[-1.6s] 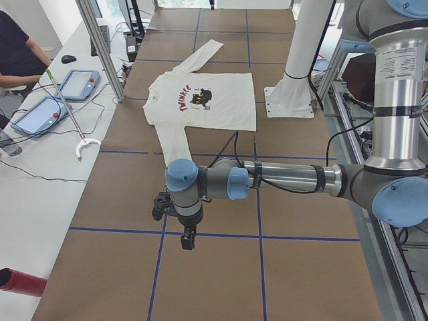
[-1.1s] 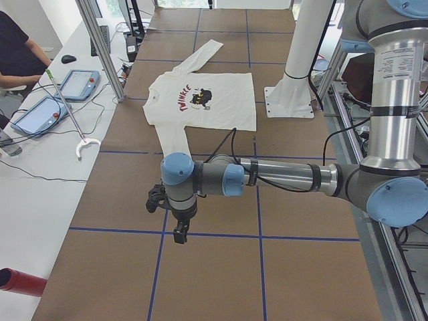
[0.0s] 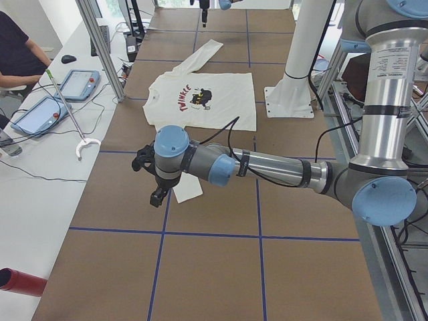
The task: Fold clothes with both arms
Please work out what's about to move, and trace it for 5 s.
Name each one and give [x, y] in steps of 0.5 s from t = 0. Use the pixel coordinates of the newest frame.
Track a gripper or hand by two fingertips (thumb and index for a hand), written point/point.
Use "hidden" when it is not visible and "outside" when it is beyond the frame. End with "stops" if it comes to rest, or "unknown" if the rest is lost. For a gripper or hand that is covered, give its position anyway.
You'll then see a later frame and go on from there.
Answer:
robot's right gripper: [205, 28]/[206, 23] [212, 36]/[211, 31] [214, 41]/[214, 36] [215, 44]/[214, 38] [215, 44]/[214, 39] [216, 44]/[216, 40] [216, 43]/[216, 42] [214, 42]/[214, 42] [206, 46]/[206, 46] [194, 63]/[194, 63] [180, 75]/[180, 74]

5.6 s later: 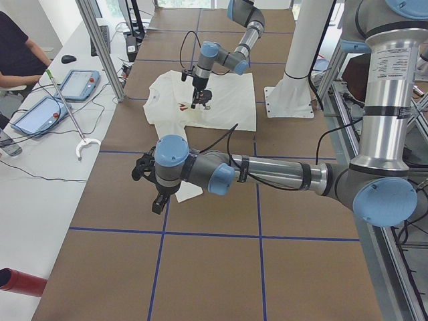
robot's left gripper: [160, 208]/[172, 187] [160, 209]/[172, 188] [158, 209]/[170, 188] [164, 203]/[170, 181] [179, 199]/[179, 179] [188, 195]/[185, 178] [188, 200]/[186, 184] [188, 201]/[186, 185] [189, 201]/[186, 185] [189, 202]/[186, 187] [188, 201]/[186, 189]
robot's right gripper: [192, 108]/[192, 108] [192, 111]/[192, 109] [192, 113]/[191, 108] [194, 96]/[195, 88] [198, 62]/[198, 54] [201, 48]/[200, 40] [203, 44]/[202, 37] stops

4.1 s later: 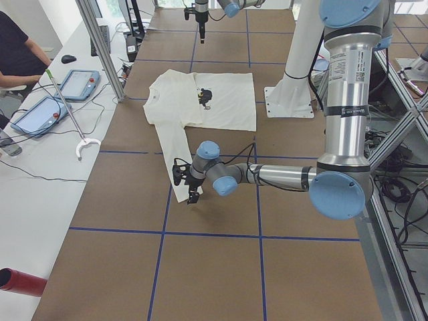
cream long-sleeve shirt: [195, 112] [195, 112] [195, 112] [195, 112] [195, 112] [195, 112] [195, 111] [196, 108] [197, 106] [199, 102] [200, 99]
robot's left gripper: [189, 202]/[186, 185] [189, 202]/[186, 187] [188, 201]/[186, 189] [188, 201]/[186, 190] [188, 198]/[187, 192] [187, 194]/[187, 194] [189, 184]/[189, 184] [178, 154]/[178, 154] [176, 126]/[176, 126] [176, 89]/[176, 89] [190, 65]/[190, 65]
robot's right gripper: [203, 44]/[202, 36] [203, 44]/[202, 36] [203, 44]/[202, 36] [203, 44]/[202, 36] [203, 44]/[202, 36] [203, 44]/[202, 36] [203, 43]/[203, 35] [205, 38]/[206, 31] [206, 36]/[207, 29] [211, 33]/[211, 25] [213, 32]/[213, 24]

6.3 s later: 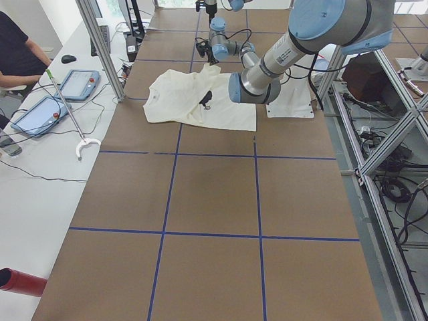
hand on the left: [41, 76]/[43, 80] [41, 76]/[43, 80] [41, 76]/[43, 80] [41, 76]/[43, 80] [41, 76]/[43, 80] [41, 76]/[43, 80] [44, 71]/[46, 74] [45, 61]/[49, 63] [32, 45]/[36, 46] [20, 29]/[23, 29] [16, 24]/[20, 25]
robot's left gripper: [211, 66]/[210, 62] [214, 70]/[210, 59] [215, 79]/[214, 67] [220, 100]/[222, 88] [225, 111]/[228, 98] [227, 111]/[229, 98] [228, 110]/[230, 97] [228, 110]/[230, 98] [228, 111]/[230, 98] [229, 115]/[230, 102] [254, 129]/[250, 117]
robot's right gripper: [212, 33]/[213, 25] [212, 33]/[212, 25] [211, 39]/[212, 32] [222, 55]/[224, 49] [243, 72]/[245, 65] [249, 77]/[251, 70] [249, 78]/[251, 71] [249, 78]/[250, 74] [250, 77]/[250, 75] [250, 75]/[250, 74] [248, 72]/[248, 72]

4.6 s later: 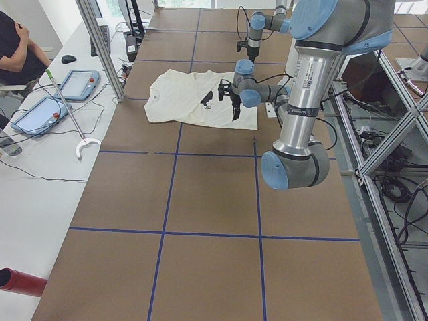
cream long-sleeve shirt: [202, 99] [202, 99] [202, 99] [202, 99] [202, 99] [202, 99] [202, 99] [203, 98] [205, 96] [215, 96] [222, 97]
hand on the left: [16, 24]/[19, 25] [16, 25]/[20, 25] [16, 25]/[20, 26] [16, 25]/[20, 26] [16, 25]/[20, 27] [17, 25]/[20, 26] [17, 25]/[20, 26] [18, 26]/[20, 28] [19, 27]/[22, 29] [33, 38]/[38, 40] [47, 49]/[53, 50]
robot's left gripper: [234, 119]/[233, 106] [260, 131]/[255, 119] [263, 130]/[257, 119] [257, 132]/[251, 121] [257, 133]/[252, 123] [257, 133]/[252, 123] [256, 131]/[253, 125] [255, 128]/[254, 126] [257, 116]/[256, 116] [272, 103]/[272, 102] [280, 100]/[279, 99]
robot's right gripper: [249, 74]/[249, 74] [247, 72]/[247, 72] [246, 71]/[246, 70] [246, 71]/[246, 70] [246, 71]/[246, 70] [246, 71]/[246, 70] [245, 71]/[245, 70] [245, 70]/[245, 70] [245, 66]/[245, 66] [256, 59]/[256, 58] [262, 56]/[262, 55]

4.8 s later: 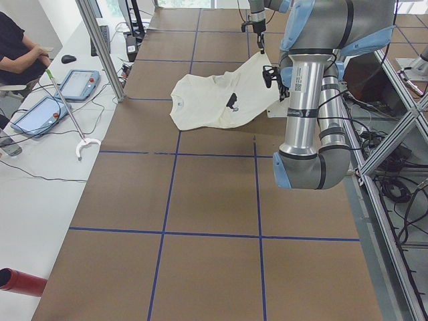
cream long-sleeve shirt: [225, 96] [219, 98] [212, 100] [207, 101] [204, 102] [201, 102] stops
robot's left gripper: [281, 100]/[281, 99] [271, 100]/[270, 99] [249, 101]/[248, 101] [229, 104]/[228, 104] [198, 115]/[198, 114] [188, 124]/[188, 124] [184, 127]/[184, 127] [183, 125]/[183, 124] [182, 125]/[181, 119] [184, 120]/[182, 107] [189, 111]/[186, 98]
robot's right gripper: [262, 55]/[263, 54] [252, 58]/[252, 57] [228, 55]/[228, 55] [211, 56]/[211, 56] [187, 64]/[187, 63] [176, 71]/[176, 71] [175, 72]/[176, 72] [176, 73]/[176, 73] [175, 74]/[178, 72] [188, 73]/[193, 69] [210, 76]/[214, 71]

